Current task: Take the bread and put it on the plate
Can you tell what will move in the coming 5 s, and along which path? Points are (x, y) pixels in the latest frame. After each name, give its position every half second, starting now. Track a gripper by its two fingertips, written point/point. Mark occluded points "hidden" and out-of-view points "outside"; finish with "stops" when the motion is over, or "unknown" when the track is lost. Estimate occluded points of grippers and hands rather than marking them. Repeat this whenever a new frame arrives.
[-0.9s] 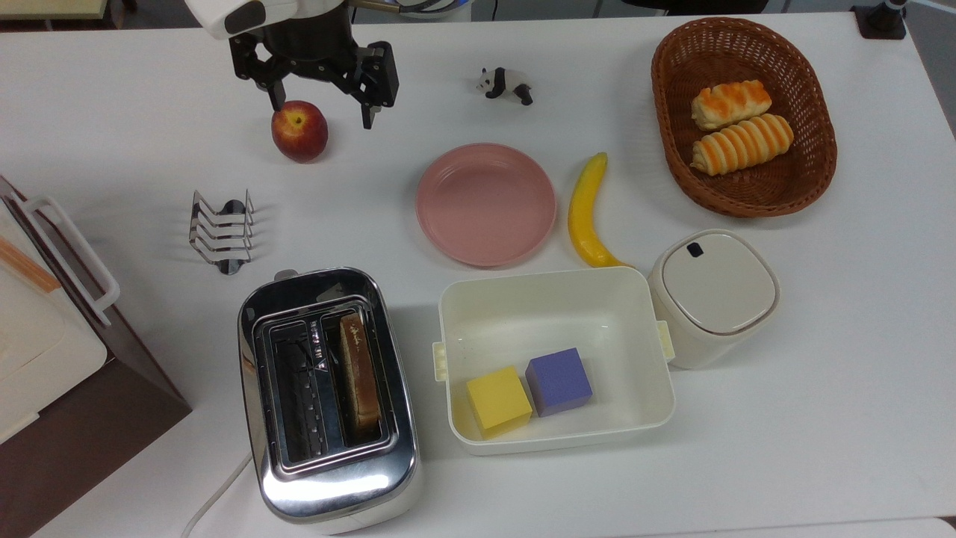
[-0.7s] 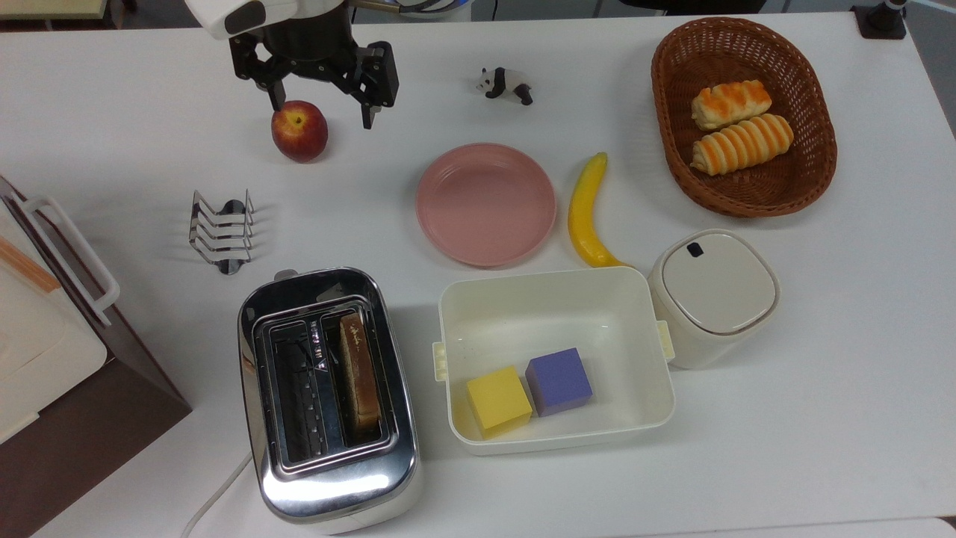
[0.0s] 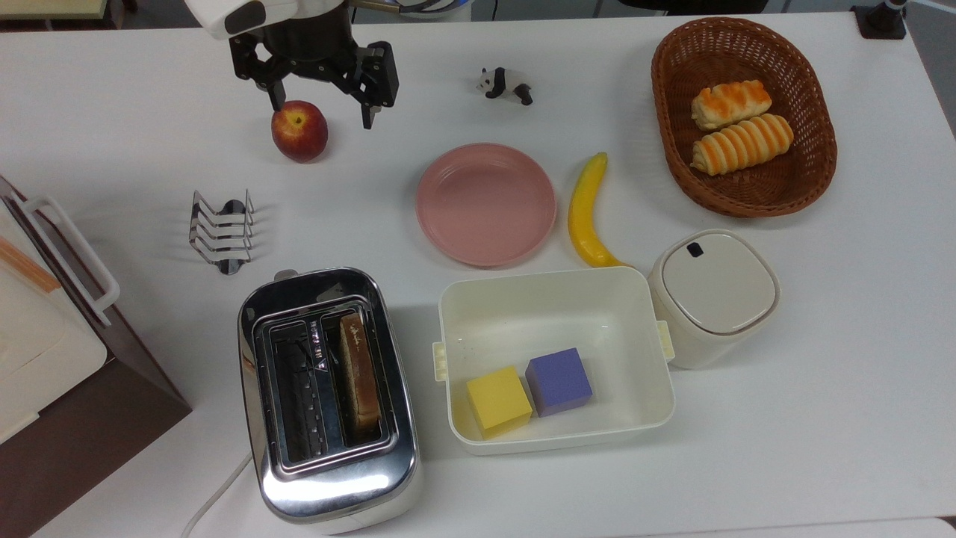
slice of brown bread: (363, 378) (363, 378) (363, 378) (363, 378) (363, 378) (363, 378) (360, 381) (341, 360) (311, 264) (401, 186) (452, 158)
gripper: (284, 107)/(366, 122) (285, 108)/(366, 123) (282, 125)/(364, 139) (276, 216)/(362, 229) (292, 283)/(381, 293) (326, 327)/(407, 333) (346, 355)/(371, 358) (335, 337)/(347, 338) (299, 211)/(312, 213) (386, 149)/(396, 149) (439, 141)/(447, 140)

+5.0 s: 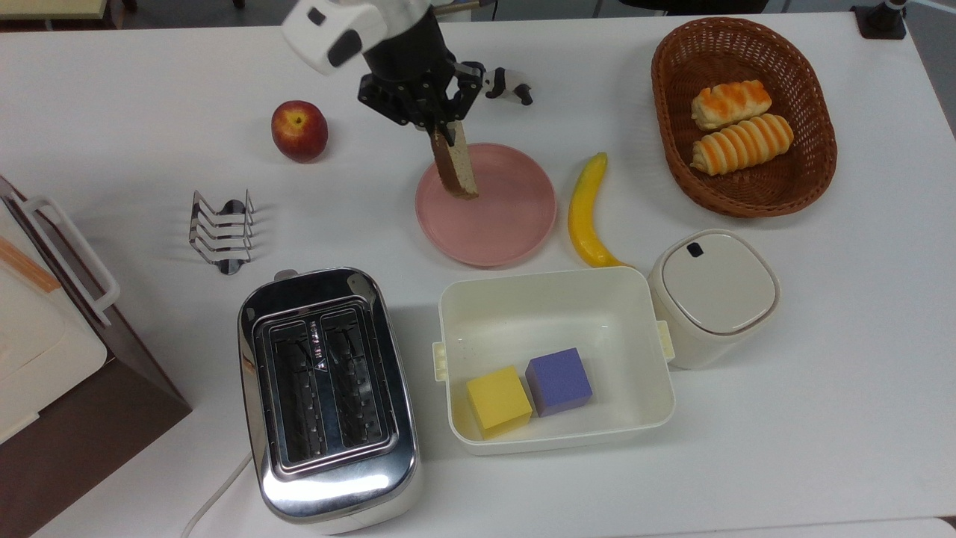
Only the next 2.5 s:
slice of brown bread: (454, 157) (502, 149) (534, 157) (536, 180) (534, 190) (532, 191)
yellow banana: (586, 218) (586, 218) (588, 218) (608, 218) stops
gripper: (441, 141)/(449, 140) (488, 131)/(496, 130) (522, 150)/(529, 149) (494, 172)/(541, 168) (485, 174)/(539, 169) (448, 167)/(518, 160)

